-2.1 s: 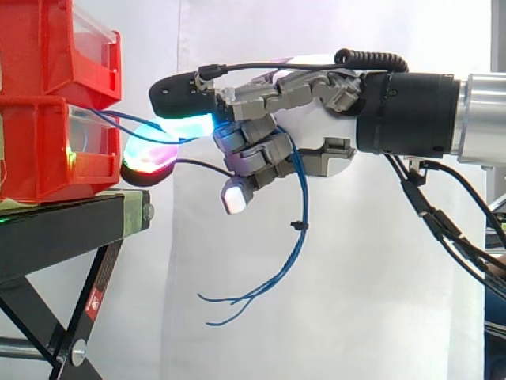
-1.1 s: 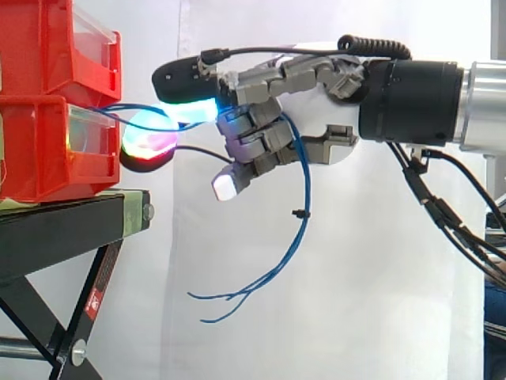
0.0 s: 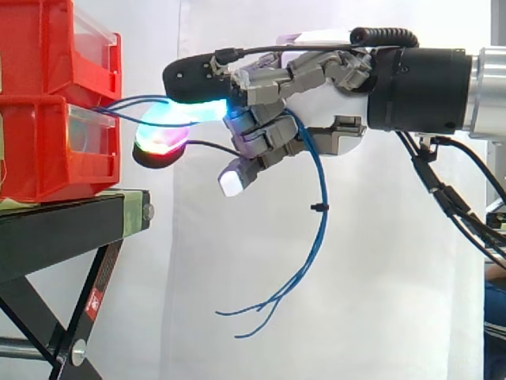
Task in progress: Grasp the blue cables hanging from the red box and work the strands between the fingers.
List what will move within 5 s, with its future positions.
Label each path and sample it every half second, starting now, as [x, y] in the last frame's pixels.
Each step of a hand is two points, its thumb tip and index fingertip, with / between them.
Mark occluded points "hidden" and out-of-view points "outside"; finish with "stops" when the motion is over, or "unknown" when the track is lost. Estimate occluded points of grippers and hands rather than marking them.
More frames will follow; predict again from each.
blue cable bundle: [251, 188] [245, 188] [236, 202] [241, 191] [245, 179] [250, 171] [255, 174] [255, 174] [259, 173] stops
five-fingered robot hand: [174, 104]/[160, 131] [181, 65]/[171, 127] [192, 98]/[191, 151] [191, 95]/[191, 140] [190, 93]/[191, 129] [189, 91]/[190, 120] [185, 93]/[183, 120] [183, 97]/[179, 121] [182, 101]/[177, 123] [186, 107]/[175, 126] [187, 113]/[171, 130]

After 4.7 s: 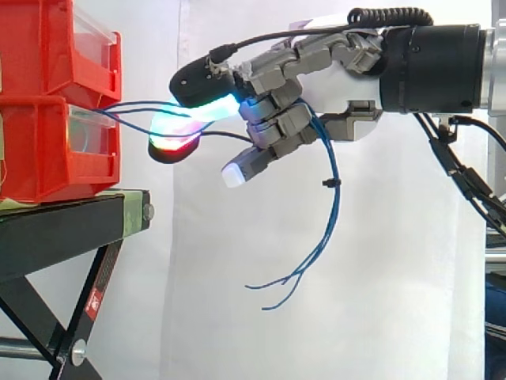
blue cable bundle: [262, 175] [261, 176] [258, 176] [242, 177] [248, 177] [251, 171] [250, 164] [247, 167] [242, 170] [238, 183] [237, 187]
five-fingered robot hand: [187, 109]/[174, 127] [187, 114]/[170, 131] [187, 105]/[171, 130] [185, 63]/[179, 124] [185, 72]/[183, 122] [190, 68]/[191, 118] [187, 69]/[190, 111] [187, 88]/[189, 115] [185, 89]/[183, 115] [185, 98]/[178, 122] [185, 109]/[176, 128]

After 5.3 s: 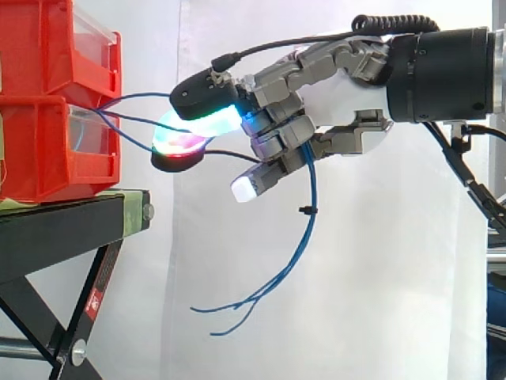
blue cable bundle: [239, 187] [237, 181] [243, 183] [229, 165] [229, 149] [239, 149] [246, 162] [247, 165] [242, 160] stops
five-fingered robot hand: [188, 119]/[177, 134] [185, 110]/[176, 127] [183, 93]/[183, 128] [176, 80]/[175, 110] [170, 59]/[166, 83] [173, 72]/[165, 81] [186, 108]/[173, 101] [189, 114]/[175, 104] [179, 40]/[177, 94] [177, 29]/[181, 89] [177, 39]/[185, 87]

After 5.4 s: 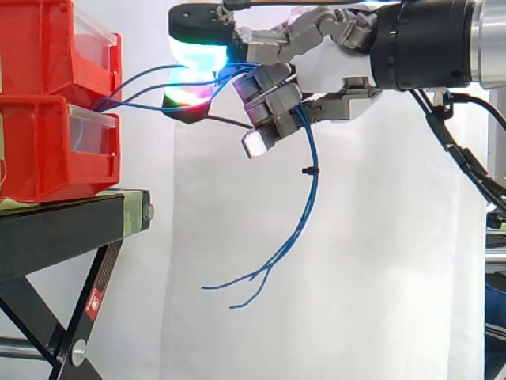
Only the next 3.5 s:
blue cable bundle: [240, 156] [241, 158] [244, 167] [245, 175] [246, 180] stops
five-fingered robot hand: [177, 47]/[188, 85] [174, 55]/[190, 88] [176, 70]/[193, 100] [181, 83]/[197, 112] [184, 91]/[199, 120] stops

